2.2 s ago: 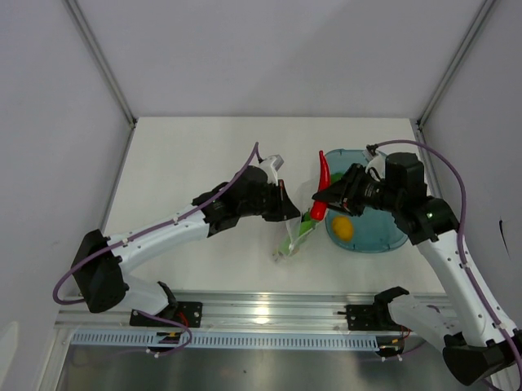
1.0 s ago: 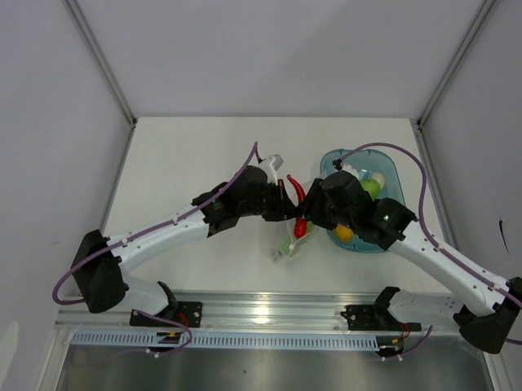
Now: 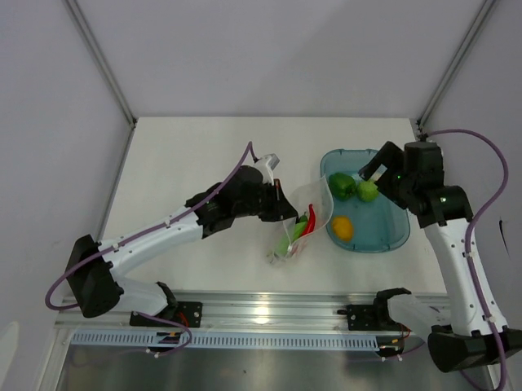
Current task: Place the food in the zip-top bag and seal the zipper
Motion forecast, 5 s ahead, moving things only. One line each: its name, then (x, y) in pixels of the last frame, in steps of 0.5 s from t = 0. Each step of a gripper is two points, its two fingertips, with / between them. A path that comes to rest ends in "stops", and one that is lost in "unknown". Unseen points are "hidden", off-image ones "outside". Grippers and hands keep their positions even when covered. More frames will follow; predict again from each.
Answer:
dark green bell pepper: (343, 186) (343, 186) (343, 187) (346, 191) (346, 195) (347, 193) (349, 184) (333, 184) (317, 204) (314, 215) (311, 220)
robot's right gripper: (361, 171)/(386, 190) (346, 179)/(371, 189) (335, 178)/(361, 179) (335, 182)/(357, 181) (334, 191)/(359, 191) (338, 192)/(355, 192) (344, 180)/(363, 182) (334, 179)/(353, 183) (312, 208)/(329, 215) (312, 207)/(329, 216) (308, 199)/(336, 209)

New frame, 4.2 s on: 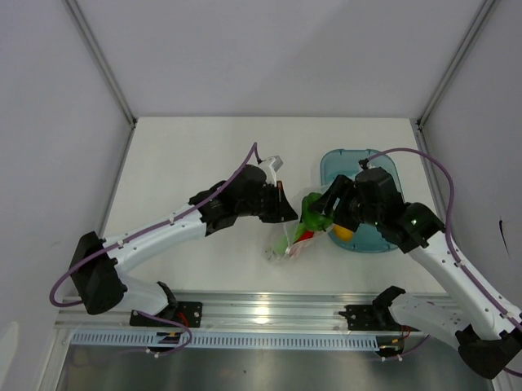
red chili pepper: (305, 234) (303, 235) (301, 236) (300, 237) (300, 237) (300, 238) (299, 239) (299, 239) (299, 239) (298, 241) (292, 243)
dark green bell pepper: (316, 212) (312, 217) (309, 223) stops
light green round fruit: hidden hidden (374, 194) (374, 194) (373, 194) (374, 193) (375, 190) (370, 178) (339, 187) (315, 210) (302, 234)
robot's right gripper: (312, 208)/(328, 217) (308, 205)/(334, 217) (320, 176)/(350, 185) (389, 161)/(412, 182) (365, 176)/(384, 196) (364, 185)/(383, 204) (367, 189)/(381, 202) (360, 179)/(376, 190) (336, 189)/(357, 194) (308, 221)/(329, 219) (301, 228)/(331, 225)

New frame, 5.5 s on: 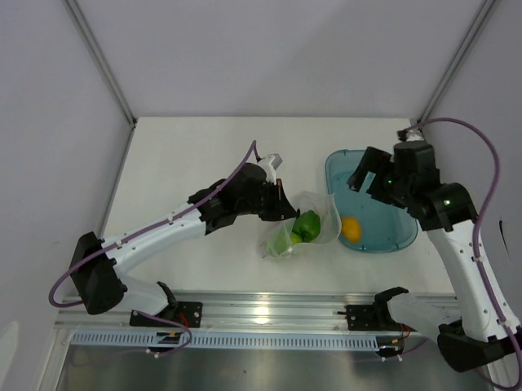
orange oval fruit: (350, 229) (350, 229) (350, 229) (349, 229) (349, 230) (357, 212) (340, 203) (323, 222) (312, 233) stops
robot's right gripper: (348, 181)/(378, 192) (369, 197)/(392, 215) (345, 216)/(367, 232) (336, 222)/(358, 235) (337, 226)/(353, 236) (353, 197)/(371, 207) (330, 196)/(351, 200) (309, 205)/(338, 206) (323, 175)/(354, 180) (373, 160)/(397, 176) (366, 174)/(389, 187)

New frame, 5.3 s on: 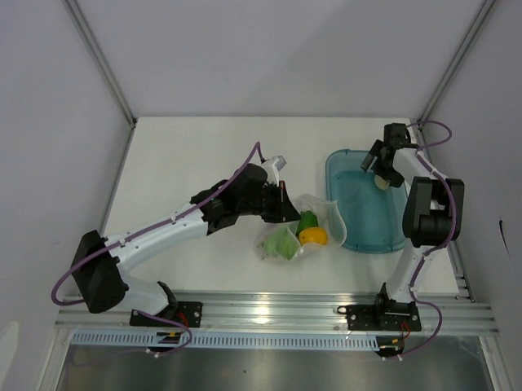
white egg: (382, 181) (382, 179) (381, 178) (381, 176) (377, 175) (360, 176) (351, 190) hidden (291, 247) (283, 253) (286, 257)
robot's right gripper: (368, 172)/(390, 184) (370, 174)/(390, 184) (373, 174)/(390, 181) (376, 176)/(388, 181) (371, 177)/(383, 181) (364, 177)/(378, 181) (337, 193)/(353, 195) (303, 227)/(327, 224) (318, 209)/(349, 210) (330, 213)/(359, 216) (322, 227)/(346, 228)

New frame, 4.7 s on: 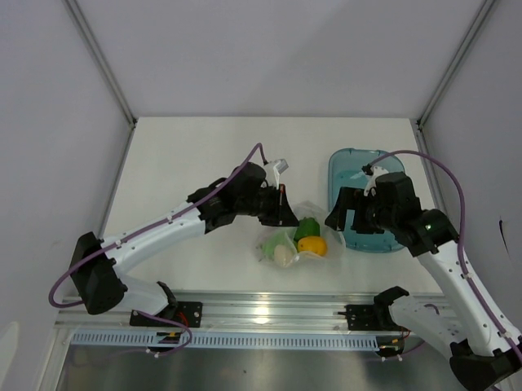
clear zip-top bag: (299, 235) (299, 238) (292, 237) (287, 233) (281, 219) (282, 218) (282, 217) (279, 220) (279, 227) (284, 246) (288, 255)
red chili pepper: hidden hidden hidden hidden hidden (292, 245) (295, 240) (291, 243) (294, 253) (303, 261) (309, 267)
dark green bell pepper: (307, 231) (306, 233) (290, 227) (278, 232) (269, 219) (270, 218) (269, 219) (267, 222) (265, 227) (272, 247) (275, 254)
light green round fruit: (286, 248) (289, 251) (296, 250) (292, 247) (285, 232) (291, 232) (292, 229) (288, 230) (288, 238) (291, 249) (294, 254)
orange oval fruit: (312, 246) (314, 244) (303, 231) (300, 225) (289, 208) (291, 207) (287, 205) (281, 207) (279, 215) (269, 226) (265, 234)
white egg: (283, 255) (288, 260) (301, 261) (304, 253) (298, 233) (300, 229) (300, 225) (298, 231) (301, 243) (304, 248) (308, 255)
long light green gourd: (273, 245) (275, 251) (278, 255) (276, 254) (271, 242) (278, 244) (283, 244) (278, 246) (279, 254) (289, 269) (292, 276)
purple eggplant: (269, 238) (270, 243) (267, 251) (262, 252) (256, 240) (264, 245) (269, 247) (268, 248) (270, 255) (281, 275) (287, 281)
robot's left gripper: (298, 223)/(298, 223) (298, 223)/(298, 223) (294, 236)/(294, 236) (295, 225)/(295, 225) (282, 200)/(282, 200) (283, 199)/(283, 199) (284, 201)/(284, 201) (277, 196)/(282, 191) (266, 187)/(279, 188) (275, 184)/(282, 201) (293, 203)/(295, 217)
robot's right gripper: (327, 221)/(353, 223) (324, 226)/(327, 226) (288, 192)/(292, 191) (285, 180)/(313, 176) (306, 220)/(329, 213) (295, 222)/(312, 213) (300, 208)/(301, 207) (297, 212)/(297, 212) (298, 227)/(298, 227) (292, 223)/(292, 223) (294, 236)/(294, 236)

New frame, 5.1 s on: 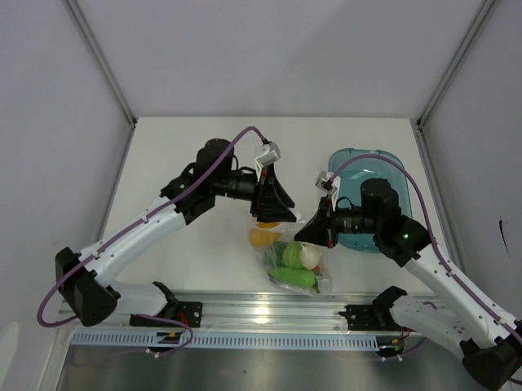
clear zip-top bag: (289, 256) (289, 257) (289, 257) (276, 250) (273, 250) (303, 251) (300, 254) (290, 256) (283, 257) (273, 258) (276, 258)
dark green bell pepper: (276, 254) (276, 257) (277, 257) (269, 257) (267, 257) (300, 257) (298, 260) (290, 261) (282, 264) (272, 268) (272, 265)
light green round fruit: (294, 255) (295, 257) (295, 258) (292, 253) (289, 253) (314, 252) (313, 252) (305, 251) (299, 254) (288, 255) (290, 257)
orange oval fruit: (264, 235) (265, 237) (263, 238) (252, 245) (249, 245) (279, 251) (275, 258) (266, 263) (259, 263) (249, 266) (250, 262)
white egg: (309, 257) (310, 258) (312, 264) (316, 255) (314, 256) (339, 250) (337, 247) (329, 243) (323, 247) (311, 245) (315, 250)
long light green gourd: (293, 277) (294, 279) (294, 280) (293, 272) (292, 273) (327, 269) (326, 269) (317, 268) (308, 271) (297, 271) (299, 273)
robot's left gripper: (295, 206)/(297, 219) (302, 217)/(303, 221) (302, 220)/(302, 220) (301, 220)/(301, 220) (300, 220)/(300, 220) (297, 219)/(297, 219) (292, 224)/(292, 225) stops
robot's right gripper: (294, 237)/(294, 237) (295, 238)/(295, 238) (295, 239)/(297, 232) (290, 236)/(293, 229) (288, 232)/(288, 232) (301, 225)/(301, 225) (294, 238)/(298, 225) (285, 233)/(286, 229) (285, 239)/(286, 232) (282, 241)/(283, 234) (281, 238)/(281, 238)

